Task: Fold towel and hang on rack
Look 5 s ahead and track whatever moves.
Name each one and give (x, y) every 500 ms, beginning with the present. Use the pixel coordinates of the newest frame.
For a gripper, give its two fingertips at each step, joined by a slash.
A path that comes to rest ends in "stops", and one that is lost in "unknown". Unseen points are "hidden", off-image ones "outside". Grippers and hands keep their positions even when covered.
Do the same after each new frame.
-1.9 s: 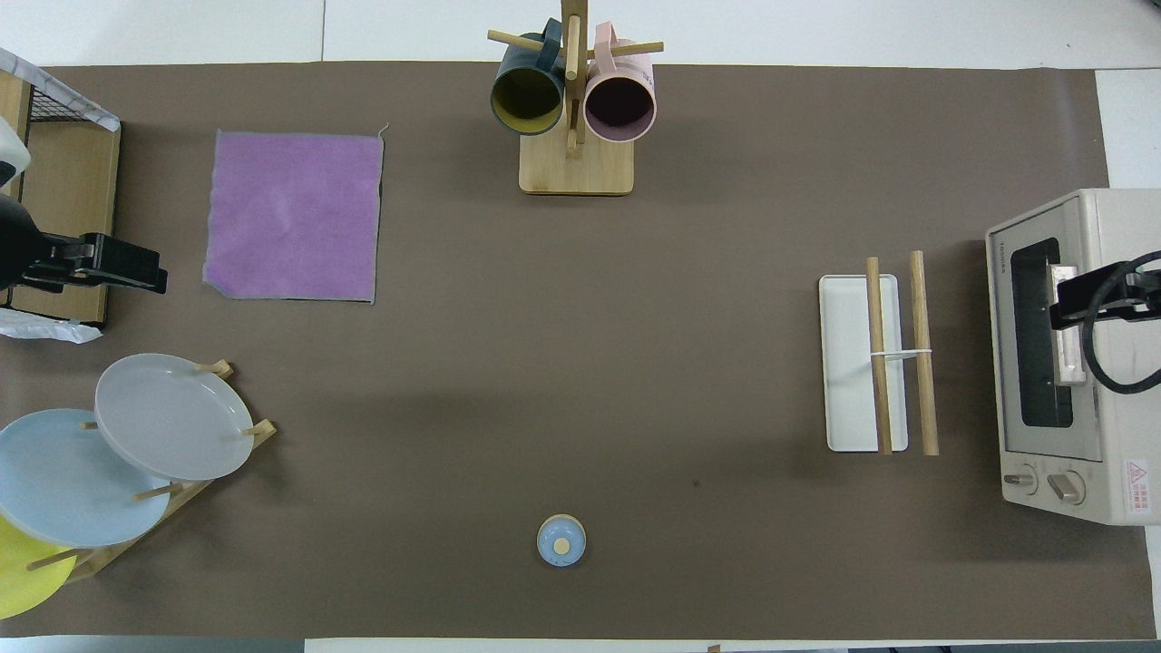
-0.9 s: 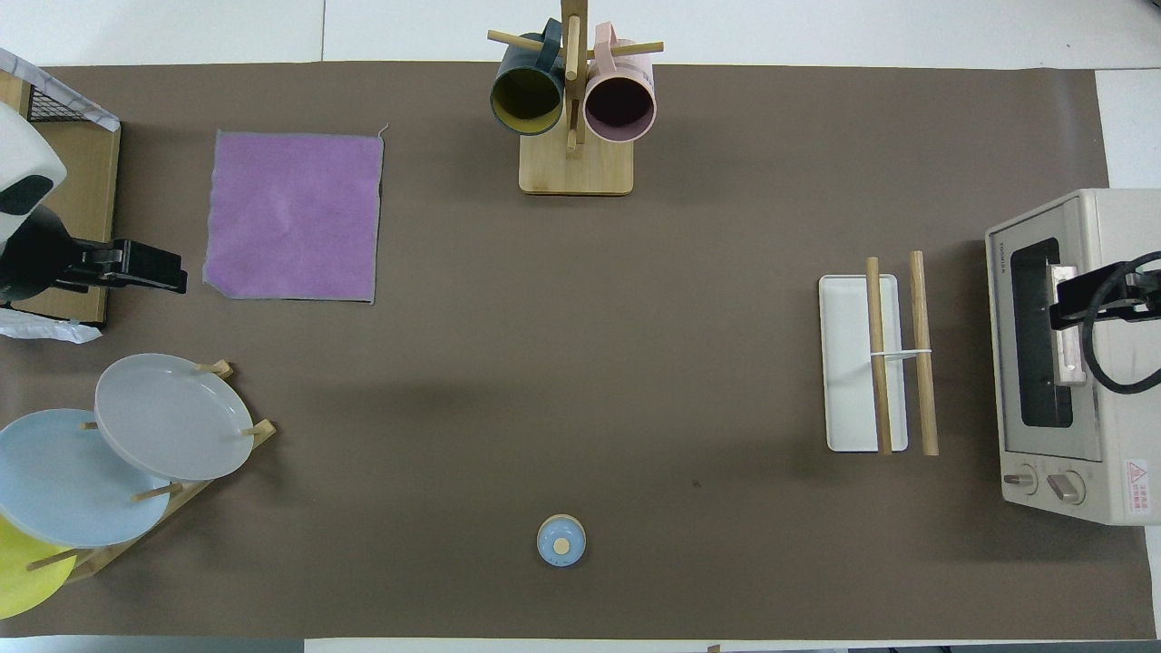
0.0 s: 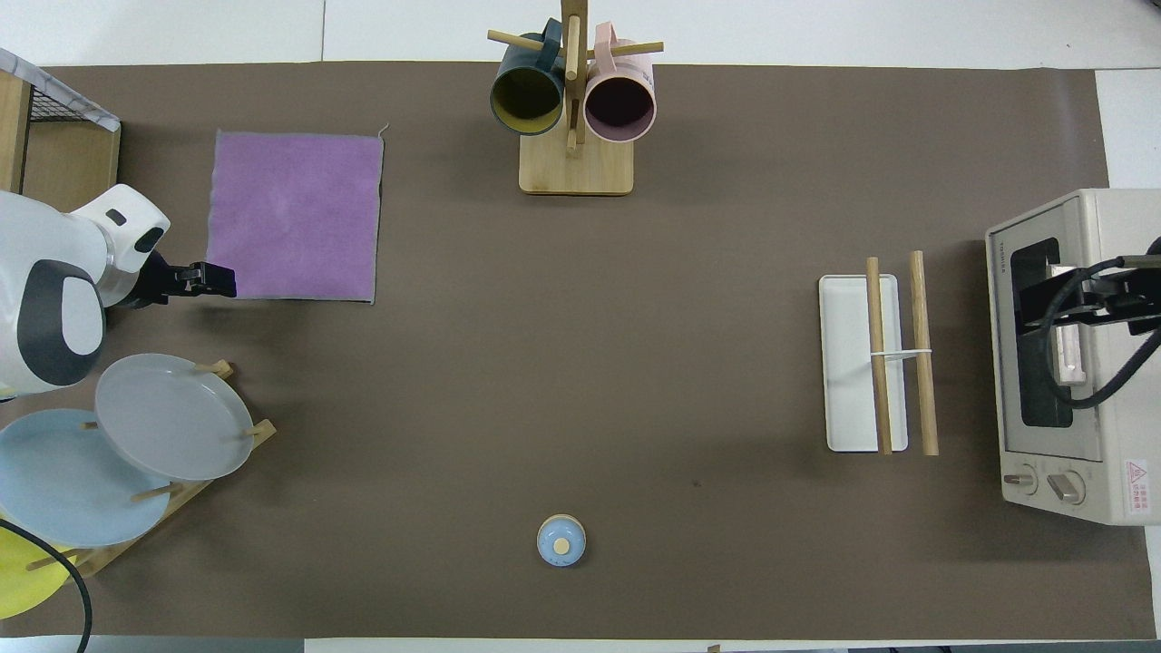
purple and gray towel: (294, 216) (294, 216) (294, 216) (294, 216) (294, 216) (293, 217) (304, 218) (339, 231) (357, 239) stops
robot's left gripper: (228, 287)/(164, 294) (234, 283)/(180, 296) (234, 263)/(187, 275) (239, 279)/(196, 289) (228, 281)/(210, 285) (215, 284)/(214, 284) (228, 252)/(227, 252) (345, 281)/(344, 281) (378, 301)/(377, 301) (369, 301)/(328, 293) (329, 280)/(270, 283)
robot's right gripper: (1132, 322)/(1026, 322) (1065, 314)/(969, 317) (966, 319)/(884, 306) (876, 324)/(805, 289) (847, 329)/(778, 289) (827, 342)/(759, 299) (820, 350)/(752, 305) stops

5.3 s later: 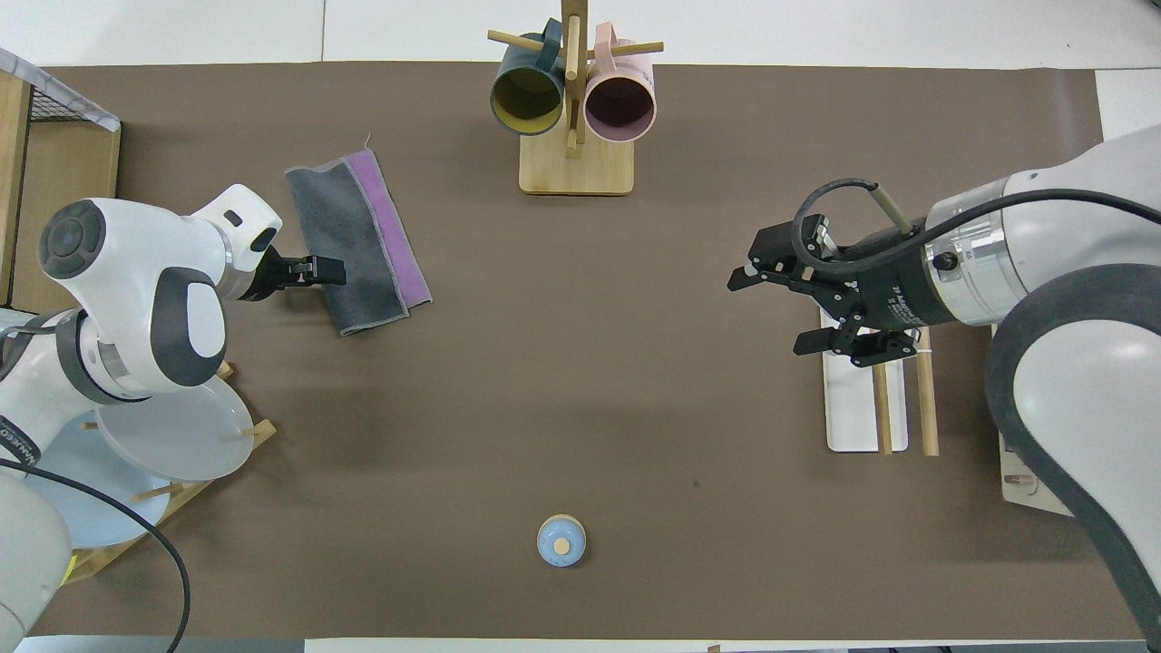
purple and gray towel: (357, 241) (357, 241) (357, 241) (357, 241) (352, 247) (362, 256) (370, 233) (373, 222) (399, 234) (424, 248) (430, 254)
robot's left gripper: (338, 274)/(282, 280) (348, 268)/(300, 276) (338, 271)/(321, 274) (330, 274)/(329, 274) (319, 251)/(318, 251) (344, 232)/(343, 234) (344, 199)/(345, 201) (343, 177)/(343, 179) (370, 190)/(371, 191) (400, 211)/(401, 212) (404, 216)/(405, 217)
robot's right gripper: (795, 341)/(735, 283) (786, 344)/(726, 284) (760, 345)/(701, 283) (759, 324)/(710, 251) (748, 319)/(703, 242) (658, 353)/(613, 270) (574, 331)/(554, 237) (499, 315)/(498, 219) (435, 291)/(436, 197) (438, 270)/(440, 178) (438, 266)/(436, 182)

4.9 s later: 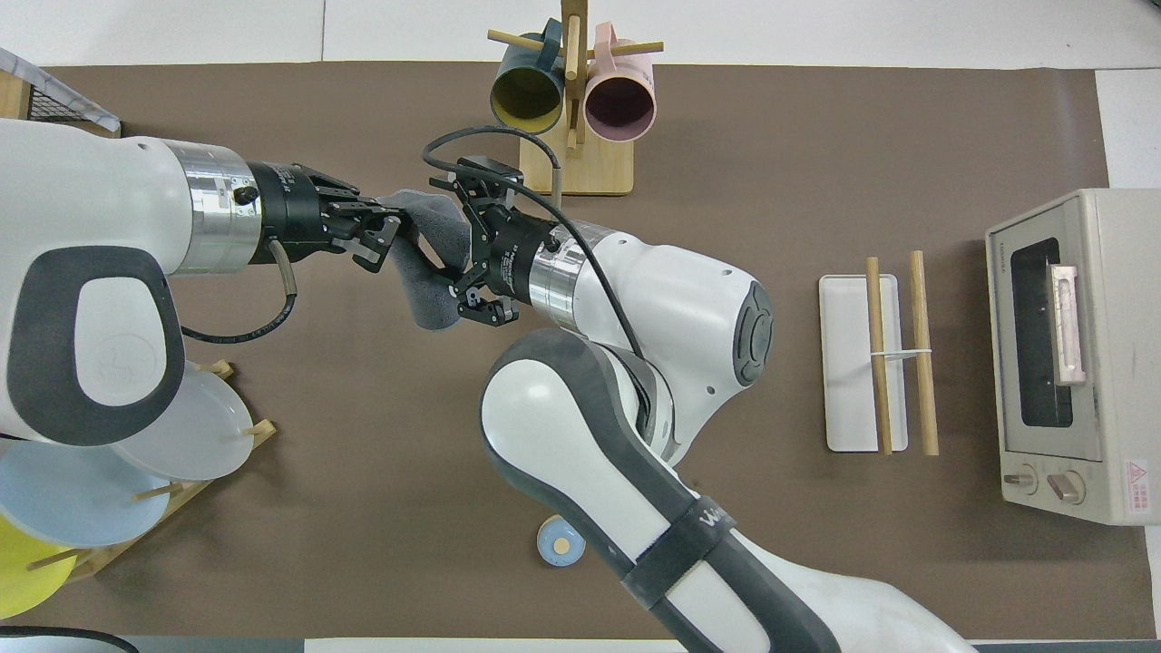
purple and gray towel: (430, 254) (428, 257) (427, 264) (455, 272) (580, 290) (756, 338) (847, 355) (890, 354) (900, 354) (895, 354) (885, 355)
robot's left gripper: (404, 216)/(405, 217) (404, 216)/(405, 217) (404, 216)/(405, 217) (394, 212)/(420, 236) (364, 198)/(406, 270) (289, 184)/(306, 271) (210, 186)/(194, 268) (198, 218)/(133, 265) (207, 261)/(120, 275) (195, 280)/(105, 290) (158, 274)/(60, 285)
robot's right gripper: (438, 268)/(437, 184) (426, 235)/(425, 187) (423, 209)/(422, 206) (433, 227)/(432, 224) (596, 271)/(594, 269) (774, 318)/(772, 316) (934, 348)/(932, 347) (957, 358)/(954, 358) (972, 361)/(969, 360) (974, 365)/(963, 364) (1032, 352)/(959, 347)

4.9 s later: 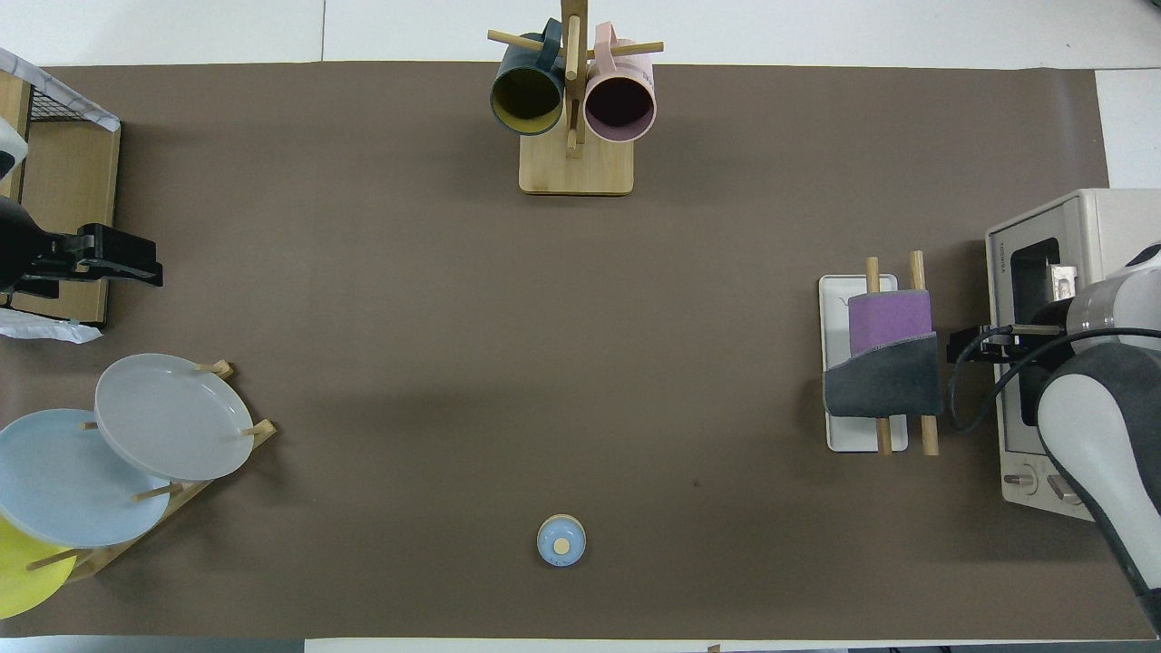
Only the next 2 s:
robot's right gripper: (1009, 357)/(953, 353) (1077, 317)/(987, 319) (1083, 316)/(986, 323) (1089, 286)/(989, 295) (1090, 293)/(990, 302)

